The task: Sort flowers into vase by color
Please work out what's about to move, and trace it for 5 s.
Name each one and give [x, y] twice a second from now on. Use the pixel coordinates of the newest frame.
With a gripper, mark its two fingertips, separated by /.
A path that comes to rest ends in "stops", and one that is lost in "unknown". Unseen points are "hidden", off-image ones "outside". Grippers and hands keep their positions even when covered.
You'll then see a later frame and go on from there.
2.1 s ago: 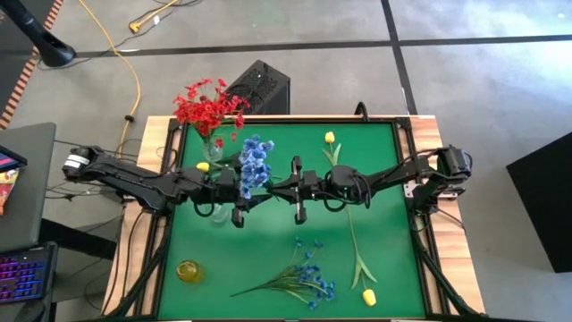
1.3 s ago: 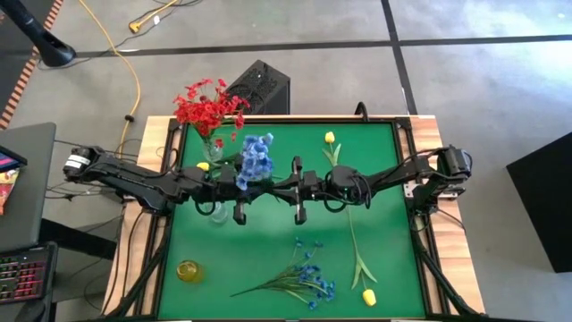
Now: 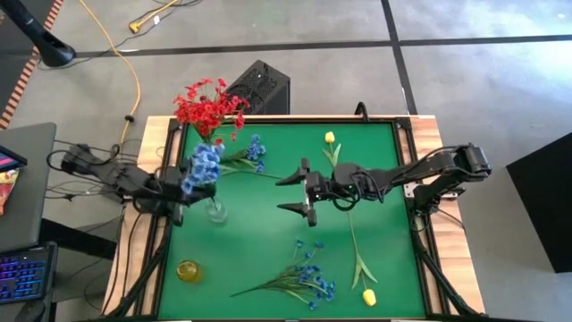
compact blue flower bunch: [205, 174] [207, 175] [210, 175] [211, 181] [210, 191] [209, 198] [208, 201] stops
robot's left gripper: [215, 193]/[215, 193] [208, 185]/[208, 186] [212, 189]/[212, 190] [215, 195]/[215, 196] [213, 193]/[212, 202] [206, 205]/[204, 214] [201, 209]/[201, 219] [182, 188]/[186, 200] [179, 174]/[184, 184] [182, 171]/[186, 181] [182, 176]/[185, 186]
robot's right gripper: [277, 207]/[275, 186] [277, 206]/[275, 185] [277, 206]/[275, 185] [277, 206]/[276, 185] [277, 207]/[276, 186] [277, 206]/[276, 185] [277, 206]/[276, 185] [278, 207]/[276, 186] [281, 214]/[280, 194] [289, 262]/[282, 243] [271, 282]/[265, 263]

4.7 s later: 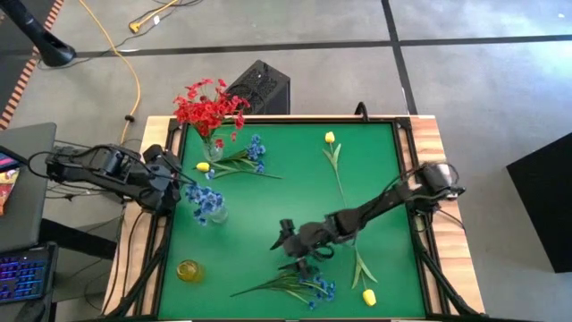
leafy blue flower bunch: [294, 280] [298, 273] [302, 267] [305, 250] [304, 192] [302, 170] [300, 148] [296, 142] stops
robot's left gripper: [182, 172]/[186, 183] [182, 176]/[185, 186] [178, 183]/[181, 193] [176, 182]/[179, 193] [171, 142]/[175, 152] [196, 131]/[200, 144] [238, 129]/[239, 139] [259, 143]/[259, 153] [257, 158]/[256, 168] stops
robot's right gripper: [278, 271]/[271, 251] [271, 289]/[265, 270] [284, 284]/[281, 268] [285, 258]/[285, 257] [288, 192]/[287, 192] [288, 140]/[288, 139] [280, 142]/[280, 142] [274, 153]/[273, 152] stops

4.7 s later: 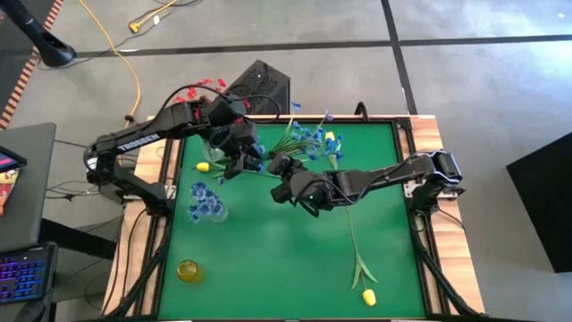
leafy blue flower bunch: [293, 145] [293, 145] [293, 145] [285, 127] [274, 105] [264, 82] [234, 96] [204, 109] [196, 121] [202, 131] [208, 141]
robot's left gripper: [261, 159]/[259, 169] [260, 162]/[259, 167] [260, 162]/[260, 163] [261, 157]/[261, 158] [267, 131]/[267, 131] [243, 114]/[243, 114] [209, 130]/[209, 130] [200, 139]/[200, 139] [205, 159]/[205, 159] [209, 165]/[209, 165] [207, 170]/[207, 170]
robot's right gripper: [272, 153]/[271, 152] [271, 154]/[270, 153] [271, 155]/[270, 154] [277, 161]/[271, 152] [316, 167]/[315, 149] [329, 171]/[330, 153] [326, 175]/[327, 158] [322, 176]/[324, 158] [321, 182]/[323, 165] [322, 189]/[323, 172] [322, 193]/[323, 175]

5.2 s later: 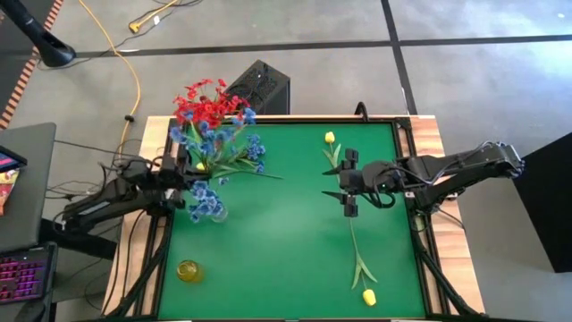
leafy blue flower bunch: [211, 145] [214, 153] [217, 162] [220, 168] [224, 169] [227, 169] [228, 169] [229, 169] [230, 169] [232, 169] [238, 167]
robot's left gripper: [211, 175]/[211, 175] [216, 184]/[216, 184] [216, 189]/[216, 189] [220, 193]/[220, 193] [221, 193]/[221, 193] [220, 193]/[220, 193] [220, 194]/[220, 194] [219, 194]/[219, 194] [219, 196]/[219, 196] [220, 193]/[219, 196] [216, 184]/[215, 191]
robot's right gripper: [322, 193]/[323, 175] [322, 191]/[323, 174] [321, 191]/[322, 174] [321, 191]/[322, 174] [319, 190]/[320, 173] [290, 181]/[295, 164] [267, 206]/[269, 190] [243, 198]/[246, 183] [239, 188]/[241, 177] [240, 181]/[240, 181] [240, 181]/[240, 181]

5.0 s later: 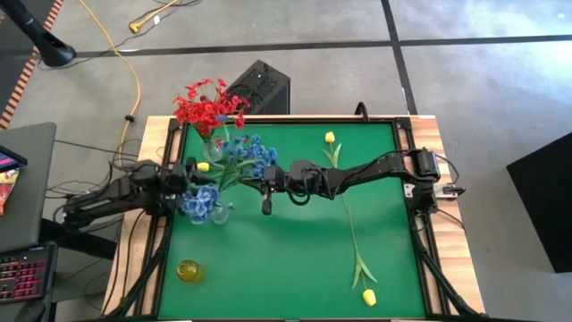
leafy blue flower bunch: [238, 167] [239, 171] [240, 175] [241, 177] [241, 177] [241, 177] [241, 177] [241, 177] [239, 175] [233, 172] [224, 169]
robot's left gripper: [216, 184]/[215, 191] [211, 174]/[210, 180] [206, 173]/[206, 178] [194, 166]/[193, 173] [218, 157]/[217, 165] [229, 171]/[229, 179] [231, 174]/[231, 182] [232, 176]/[232, 181] [230, 177]/[230, 177] [219, 173]/[219, 173] [209, 177]/[209, 177]
robot's right gripper: [240, 181]/[240, 181] [240, 189]/[240, 188] [239, 194]/[239, 194] [239, 198]/[239, 197] [240, 199]/[240, 198] [240, 197]/[240, 197] [240, 197]/[240, 196] [240, 197]/[240, 196] [240, 198]/[239, 196] [244, 199]/[241, 189] [253, 200]/[248, 186]

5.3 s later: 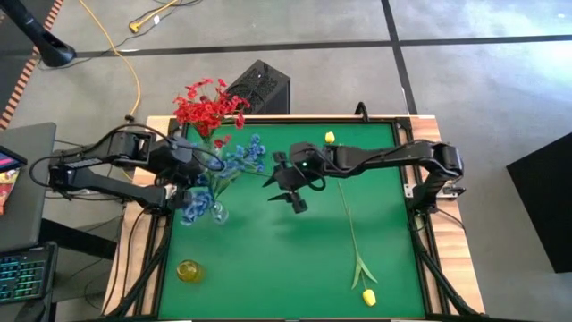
leafy blue flower bunch: [219, 169] [205, 181] [205, 181] [205, 181] [206, 182] [208, 182] [209, 182] [211, 185] [214, 188] stops
robot's left gripper: [206, 185]/[206, 185] [206, 199]/[206, 199] [206, 197]/[206, 200] [195, 190]/[194, 200] [185, 198]/[185, 207] [190, 203]/[189, 210] [191, 204]/[190, 212] [191, 204]/[190, 212] [192, 199]/[192, 207] [195, 189]/[194, 199] [185, 154]/[186, 164]
robot's right gripper: [268, 200]/[263, 186] [280, 189]/[278, 177] [280, 189]/[278, 177] [280, 188]/[278, 177] [280, 189]/[278, 177] [254, 191]/[253, 180] [230, 193]/[231, 183] [220, 206]/[219, 195] [219, 202]/[219, 200] stops

